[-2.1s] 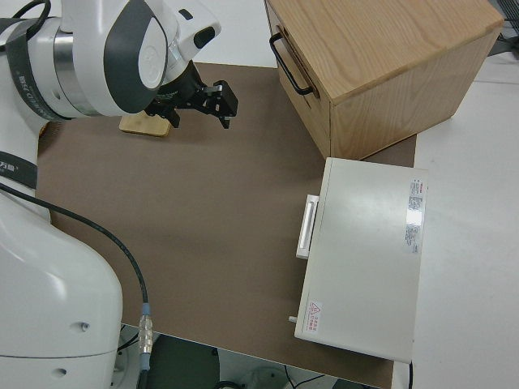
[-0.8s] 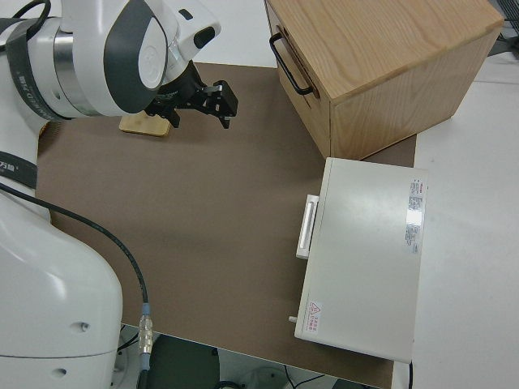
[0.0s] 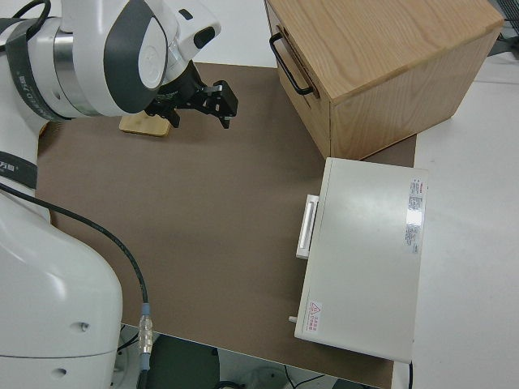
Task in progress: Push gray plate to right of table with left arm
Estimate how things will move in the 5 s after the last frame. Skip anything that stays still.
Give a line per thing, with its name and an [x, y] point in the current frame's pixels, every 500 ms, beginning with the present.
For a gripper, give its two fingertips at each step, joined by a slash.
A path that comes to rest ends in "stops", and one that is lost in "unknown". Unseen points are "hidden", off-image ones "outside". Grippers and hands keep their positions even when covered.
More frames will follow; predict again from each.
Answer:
gray plate: [24, 218] [24, 218] [24, 218] [24, 218] [24, 218] [24, 218] [24, 218] [26, 217] [29, 217] [33, 216] [45, 215]

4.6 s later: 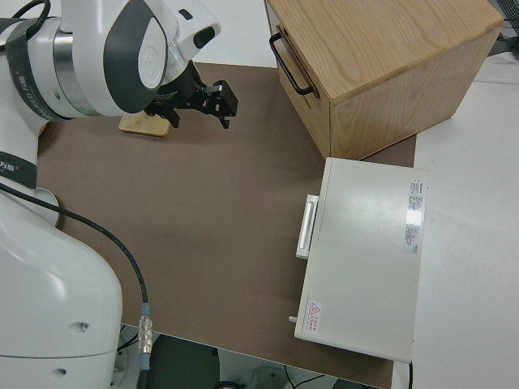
gray plate: [33, 216] [48, 215] [63, 214] [80, 214] [100, 218] [121, 221] [138, 221] [154, 221] [161, 220] [165, 219] [166, 219]
left black gripper: outside outside outside [52, 203]/[54, 220] [73, 207]/[74, 223] [94, 210]/[93, 227] [110, 211]/[110, 228] [126, 211]/[126, 229] [134, 211]/[136, 229] [140, 211]/[143, 229] [131, 207]/[126, 223]

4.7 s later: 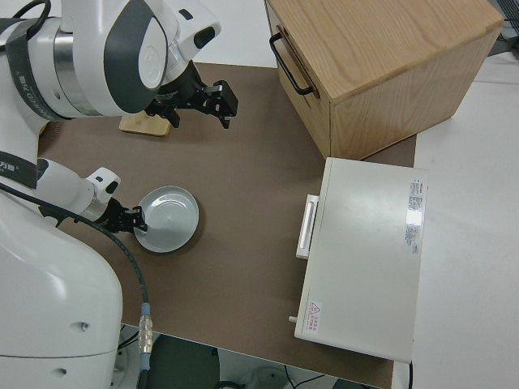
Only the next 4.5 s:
left black gripper: [142, 211]/[146, 229] [125, 206]/[116, 220] [108, 201]/[86, 210] [95, 197]/[62, 202] outside outside outside outside outside outside

